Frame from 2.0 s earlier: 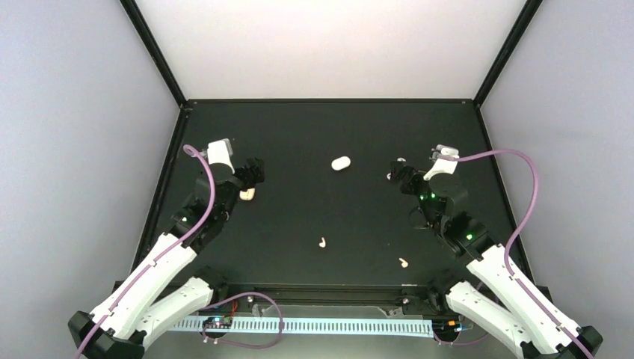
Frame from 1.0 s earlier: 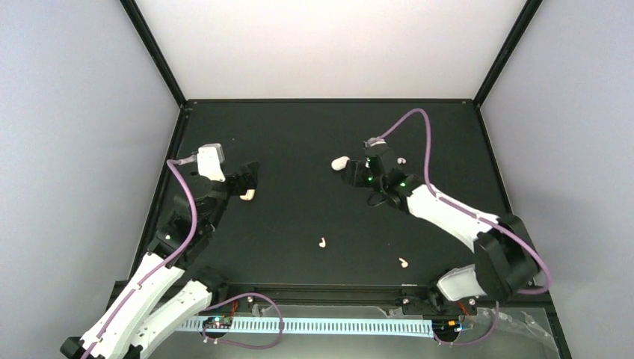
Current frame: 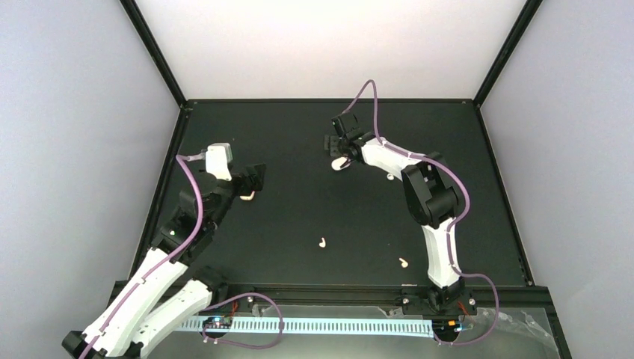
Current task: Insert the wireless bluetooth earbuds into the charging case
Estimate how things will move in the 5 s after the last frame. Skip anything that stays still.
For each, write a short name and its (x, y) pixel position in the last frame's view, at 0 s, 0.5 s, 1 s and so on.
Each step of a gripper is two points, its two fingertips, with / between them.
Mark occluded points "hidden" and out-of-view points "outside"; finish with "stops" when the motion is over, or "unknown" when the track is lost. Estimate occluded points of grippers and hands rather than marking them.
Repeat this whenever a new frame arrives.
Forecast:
white charging case: (341, 163) (341, 163) hidden (333, 166) (332, 169) (332, 172) (333, 173) (334, 174) (340, 174) (339, 196) (337, 201)
left gripper: (254, 167)/(266, 165) (256, 167)/(267, 165) (256, 167)/(267, 165) (256, 167)/(267, 165) (256, 167)/(267, 165) (256, 167)/(267, 165) (256, 167)/(267, 165) (256, 168)/(267, 166) (272, 173)/(282, 173) (317, 191)/(321, 202) (333, 194)/(334, 204)
right gripper: (328, 155)/(346, 163) (326, 162)/(345, 168) (321, 171)/(341, 178) (317, 158)/(337, 165) (319, 171)/(338, 173) (322, 174)/(337, 177) (325, 177)/(337, 178) (327, 179)/(339, 179) (336, 182)/(346, 177) (337, 206)/(344, 198) (335, 210)/(343, 201)

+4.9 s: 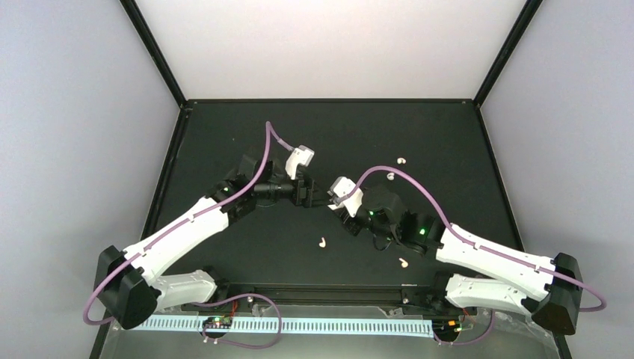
white charging case: (337, 201) (337, 200) (336, 200) (336, 200) (330, 199) (311, 196) (303, 201) (301, 209) (301, 212) stops
left gripper: (333, 194)/(334, 203) (337, 195)/(337, 205) (338, 196)/(338, 206) (337, 197)/(337, 207) (329, 197)/(331, 208) (309, 194)/(314, 204) (302, 198)/(307, 209) (301, 205)/(305, 217) (300, 208)/(304, 220) stops
right gripper: (335, 210)/(343, 201) (333, 209)/(342, 200) (332, 209)/(341, 200) (331, 210)/(341, 199) (324, 212)/(342, 188) (328, 202)/(349, 171) (314, 213)/(331, 183) (308, 214)/(324, 183) (304, 216)/(320, 184) (311, 218)/(327, 184) (311, 220)/(327, 186)

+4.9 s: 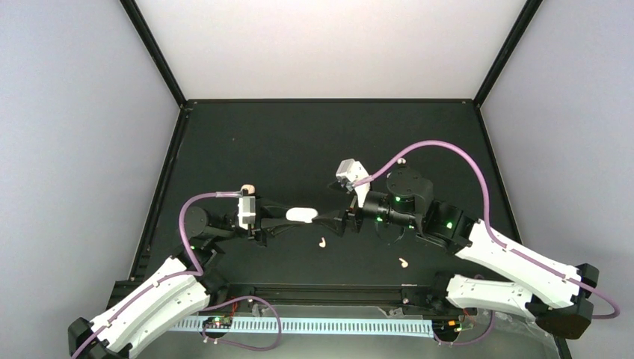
left gripper: (301, 210)/(305, 222) (303, 210)/(306, 222) (303, 209)/(307, 221) (304, 211)/(307, 224) (304, 211)/(307, 225) (299, 214)/(302, 228) (296, 217)/(299, 231) (296, 219)/(299, 233) stops
right gripper: (311, 219)/(328, 185) (307, 222)/(324, 188) (310, 219)/(327, 185) (315, 210)/(336, 178) (317, 210)/(337, 177) (310, 213)/(328, 181) (306, 216)/(322, 185) (306, 216)/(323, 184) (323, 208)/(339, 182) (366, 192)/(375, 178) (390, 166)/(398, 168)

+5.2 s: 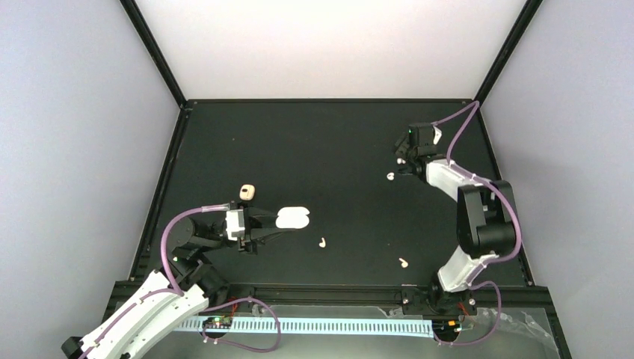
white earbud: (401, 160) (401, 160) (399, 161) (393, 163) (393, 163) (393, 163) (393, 163) (390, 164) (386, 166) (380, 170) (370, 182)
right gripper: (394, 150)/(403, 162) (391, 142)/(402, 159) (384, 147)/(401, 160) (380, 154)/(397, 164) (387, 154)/(398, 163) (392, 153)/(399, 161) (391, 156)/(397, 162) (387, 159)/(394, 163) (382, 161)/(389, 164) (376, 165)/(383, 168) (368, 177)/(374, 181)

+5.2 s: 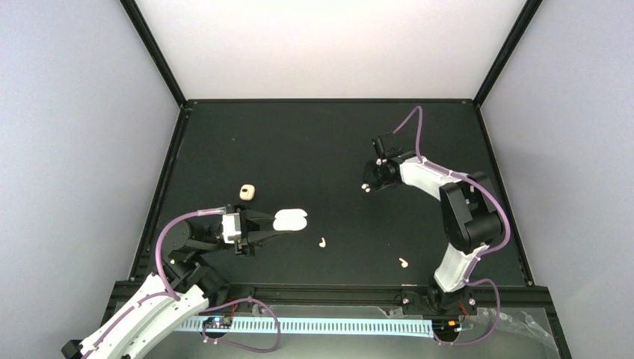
white earbud: (366, 187) (362, 193) hidden hidden (358, 194) (357, 193) (356, 193) (354, 195) (354, 195) (355, 181) (344, 208)
right gripper: (364, 182)/(371, 187) (360, 187)/(367, 192) (358, 194)/(366, 197) (355, 194)/(363, 197) (355, 191)/(362, 194) (356, 188)/(362, 193) (354, 188)/(360, 193) (351, 192)/(358, 196) (349, 193)/(357, 197) (354, 178)/(358, 185) (345, 205)/(347, 211)

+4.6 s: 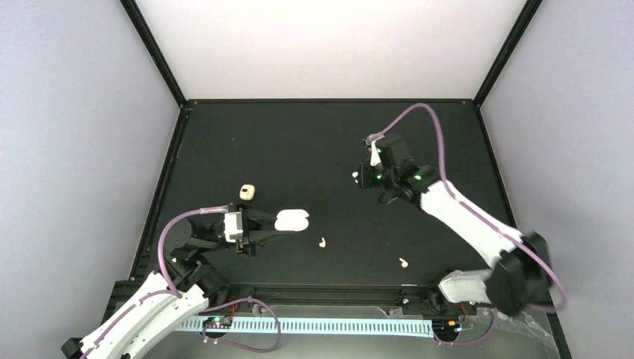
white charging case: (291, 220) (300, 227) (304, 233) (304, 234) (303, 233) (303, 233) (302, 232) (300, 229) (299, 227) stops
white earbud: (356, 177) (340, 219) (326, 239) (312, 239) (310, 238) (308, 237) (308, 236) (307, 233) (306, 231) stops
left gripper: (289, 218)/(293, 232) (298, 225)/(300, 238) (302, 231)/(302, 244) (302, 232)/(302, 245) (301, 231)/(301, 244) (301, 231)/(301, 244) (300, 230)/(301, 243) (298, 227)/(299, 240) (297, 225)/(298, 238) stops
right gripper: (356, 174)/(359, 181) (342, 216)/(343, 221) (328, 236)/(329, 240) (314, 236)/(315, 240) (312, 235)/(313, 239) (310, 234)/(311, 238) (310, 233)/(311, 237) (309, 230)/(311, 234) (308, 227)/(310, 232) stops

